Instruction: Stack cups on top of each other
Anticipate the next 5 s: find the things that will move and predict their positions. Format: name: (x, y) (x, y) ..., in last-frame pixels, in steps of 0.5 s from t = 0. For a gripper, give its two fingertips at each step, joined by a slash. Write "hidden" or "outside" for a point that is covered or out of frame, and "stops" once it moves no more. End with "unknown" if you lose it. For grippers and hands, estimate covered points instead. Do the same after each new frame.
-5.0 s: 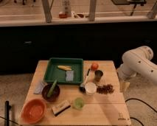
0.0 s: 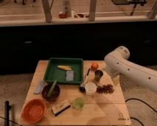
robot's right gripper: (116, 85)/(104, 72) (116, 83)/(104, 71) (116, 82)/(103, 70) (116, 81)/(103, 70) (116, 80)/(103, 70) (116, 79)/(102, 70) (116, 79)/(101, 70) (116, 78)/(100, 71) (115, 78)/(100, 71) (115, 77)/(100, 71) (114, 77)/(99, 71)

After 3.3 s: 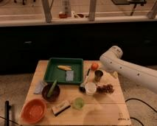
robot's right gripper: (115, 78)/(100, 70) (115, 78)/(100, 71) (115, 77)/(100, 71) (115, 77)/(99, 71) (113, 77)/(97, 70) (111, 77)/(96, 71) (109, 77)/(94, 72) (108, 77)/(94, 72) (106, 77)/(96, 74) (101, 76)/(100, 75) (101, 76)/(100, 75)

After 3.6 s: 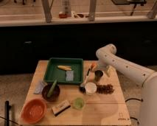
dark metal cup: (98, 76) (99, 76) (99, 76) (100, 76) (100, 74) (100, 72) (100, 72) (98, 74) (95, 76) (92, 78) (90, 81)
robot's right gripper: (108, 77)/(94, 72) (105, 77)/(96, 74) (101, 76)/(100, 76) (101, 75)/(100, 75) (101, 73)/(100, 73) (101, 72)/(100, 71) (101, 72)/(100, 71) (101, 72)/(100, 72) (96, 76)/(95, 75) (92, 78)/(91, 77) (89, 79)/(87, 79)

